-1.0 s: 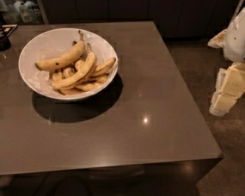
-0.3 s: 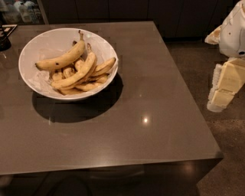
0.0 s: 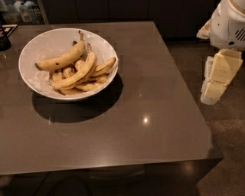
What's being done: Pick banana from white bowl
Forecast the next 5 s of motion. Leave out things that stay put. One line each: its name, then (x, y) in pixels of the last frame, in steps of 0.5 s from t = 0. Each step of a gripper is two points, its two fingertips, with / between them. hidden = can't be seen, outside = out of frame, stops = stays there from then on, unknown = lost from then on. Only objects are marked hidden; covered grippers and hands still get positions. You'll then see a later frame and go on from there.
robot gripper: (208, 101)/(199, 36) (196, 93)/(185, 30) (191, 91)/(181, 27) (169, 86)/(155, 23) (158, 80)/(141, 16) (146, 78)/(126, 14) (136, 78)/(110, 14) (125, 77)/(94, 15) (115, 77)/(77, 17) (102, 76)/(66, 25) (93, 78)/(64, 39)

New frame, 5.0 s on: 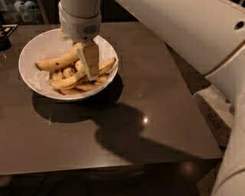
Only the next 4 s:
yellow banana: (78, 73) (78, 73) (78, 73) (78, 73) (78, 73) (80, 72) (86, 69) (91, 62) (96, 56)
robot gripper: (93, 78)/(64, 39) (92, 78)/(71, 48) (91, 78)/(74, 54) (90, 79)/(76, 59) (88, 78)/(78, 68) (89, 77)/(80, 67) (93, 75)/(84, 64) (98, 70)/(91, 57) (103, 65)/(97, 48)

